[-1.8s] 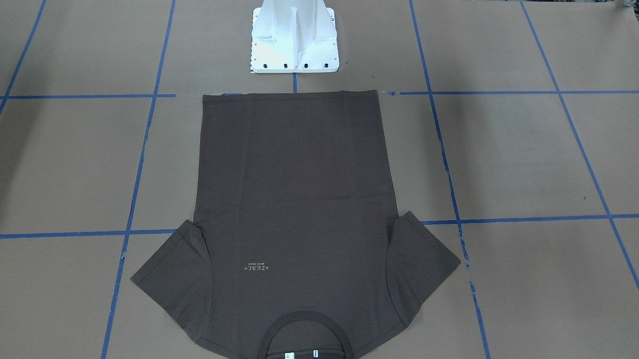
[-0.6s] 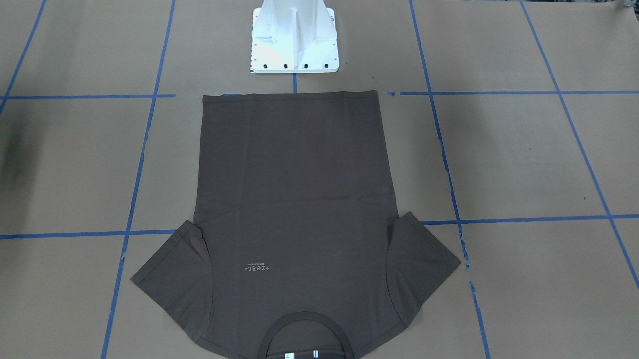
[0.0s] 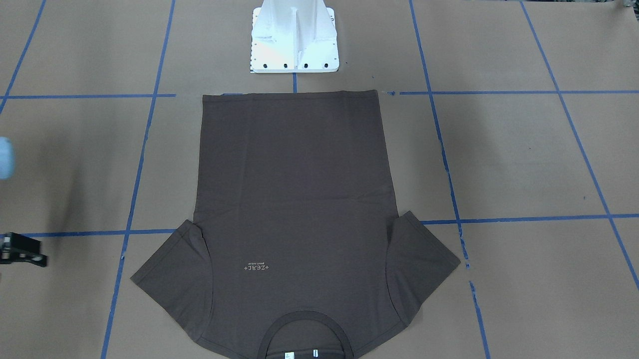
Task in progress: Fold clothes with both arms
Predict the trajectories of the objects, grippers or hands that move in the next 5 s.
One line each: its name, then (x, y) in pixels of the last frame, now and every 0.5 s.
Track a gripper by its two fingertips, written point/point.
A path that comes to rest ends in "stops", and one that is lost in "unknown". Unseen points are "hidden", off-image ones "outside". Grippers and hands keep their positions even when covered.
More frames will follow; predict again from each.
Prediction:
robot's right gripper: (44, 263)/outside (148, 272)/(106, 281) (159, 275)/(119, 282) (157, 275)/(119, 282) (156, 275)/(124, 280) (148, 278)/(137, 279) (154, 278)/(153, 279) (198, 271)/(197, 271) (255, 268)/(254, 268) (266, 267)/(262, 269) (274, 257)/(241, 266)

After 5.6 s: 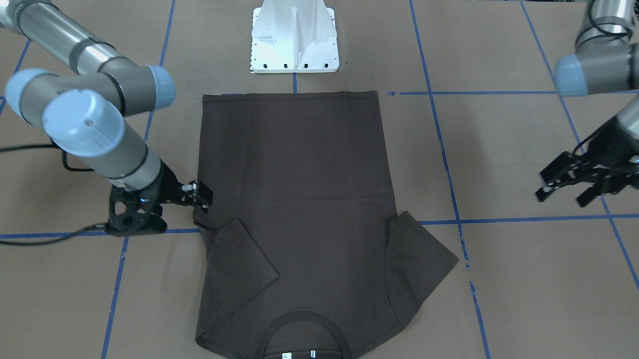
robot's left gripper: (579, 206)/(541, 200) (503, 245)/(467, 248) (474, 268)/(440, 274) (470, 267)/(437, 273) (467, 264)/(436, 269) (466, 264)/(439, 269) (458, 267)/(442, 269) (443, 266)/(443, 267) (402, 258)/(401, 259) (339, 261)/(339, 261) (328, 258)/(327, 259)
robot's right gripper: (206, 210)/(165, 214) (180, 177)/(138, 179) (178, 169)/(136, 171) (182, 167)/(141, 169) (184, 167)/(143, 168) (184, 167)/(143, 168) (182, 168)/(140, 168) (180, 168)/(139, 168) (177, 166)/(136, 166) (171, 162)/(130, 162) (166, 160)/(125, 160)

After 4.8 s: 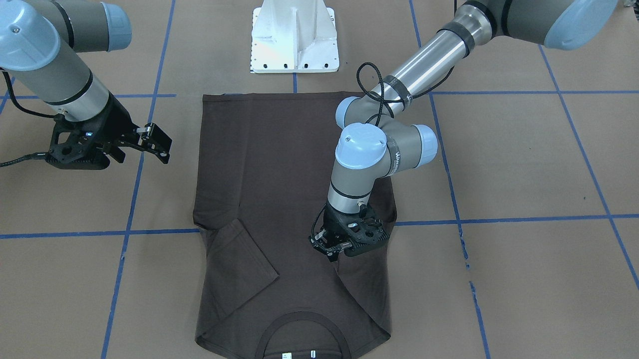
robot's left gripper: (331, 259)/(330, 260) (329, 255)/(315, 259) (336, 228)/(302, 234) (373, 178)/(336, 178) (406, 139)/(367, 136) (407, 136)/(368, 132) (403, 134)/(364, 130) stops
robot's right gripper: (167, 160)/(126, 160) (166, 160)/(125, 159) (174, 150)/(134, 150) (211, 123)/(175, 123) (230, 105)/(199, 104) (228, 100)/(198, 98) (224, 102)/(195, 99) (224, 102)/(195, 99) (221, 102)/(199, 100) (213, 100)/(211, 100) (214, 98)/(213, 98)

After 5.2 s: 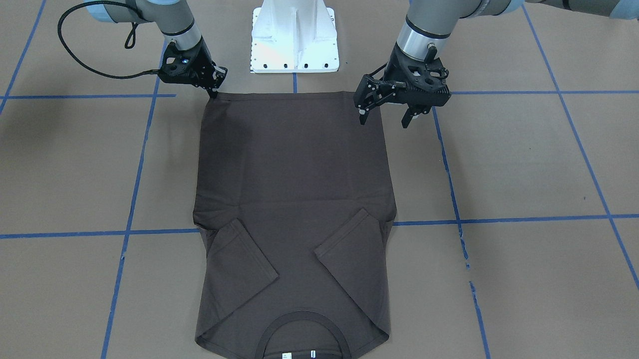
dark brown t-shirt: (294, 225) (294, 225) (294, 225) (294, 225) (294, 225) (294, 225) (294, 225) (294, 225) (294, 223) (294, 221) (292, 207)
robot's left gripper: (401, 127)/(363, 123) (386, 101)/(353, 104) (376, 82)/(348, 89) (379, 94)/(353, 102) (382, 97)/(355, 105) (383, 95)/(356, 103) (386, 93)/(360, 102) (382, 93)/(361, 100) (374, 97)/(366, 99) (366, 92)/(365, 92) (362, 77)/(361, 77)
robot's right gripper: (215, 97)/(214, 97) (215, 96)/(214, 96) (215, 97)/(214, 97) (214, 99)/(214, 99) (214, 100)/(213, 100) (214, 99)/(213, 99) (214, 98)/(214, 98) (213, 98)/(213, 98) (212, 99)/(212, 99) (210, 99)/(209, 99) (201, 84)/(201, 84)

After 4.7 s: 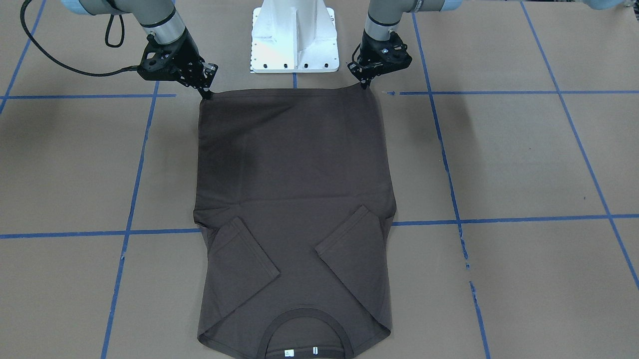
dark brown t-shirt: (294, 220) (292, 201) (290, 186) (288, 172) (287, 168) (287, 186) (287, 204) (288, 213) stops
robot's left gripper: (364, 88)/(364, 89) (361, 67)/(360, 67) (356, 30)/(355, 30) (355, 34)/(355, 34) (372, 73)/(371, 73) (384, 143)/(383, 144) (401, 196)/(400, 196) (393, 215)/(392, 215) (391, 228)/(389, 229) (396, 226)/(374, 233) (392, 214)/(358, 226)
robot's right gripper: (208, 97)/(207, 97) (200, 70)/(199, 70) (196, 35)/(195, 35) (194, 50)/(193, 50) (179, 103)/(179, 103) (177, 168)/(176, 168) (176, 224)/(175, 224) (183, 245)/(183, 245) (188, 244)/(187, 244) (202, 241)/(180, 237) (213, 201)/(180, 198)

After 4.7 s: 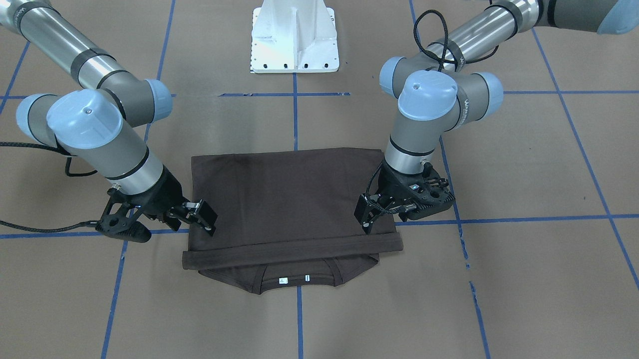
dark brown t-shirt: (289, 214) (289, 214) (289, 214) (289, 214) (288, 213) (275, 187) (262, 162) (248, 136) stops
robot's left gripper: (398, 222)/(368, 232) (388, 211)/(355, 223) (385, 207)/(351, 218) (385, 207)/(351, 217) (384, 204)/(349, 214) (383, 204)/(348, 213) (379, 199)/(344, 207) (364, 186)/(328, 192) (356, 153)/(326, 161) (354, 126)/(329, 139) (355, 122)/(333, 134)
robot's right gripper: (211, 232)/(180, 228) (210, 190)/(177, 188) (210, 175)/(179, 173) (213, 168)/(182, 166) (206, 163)/(188, 162) (198, 155)/(198, 155) (204, 101)/(204, 101) (209, 39)/(204, 41) (225, 52)/(200, 63) (224, 77)/(194, 90) (225, 87)/(194, 99)

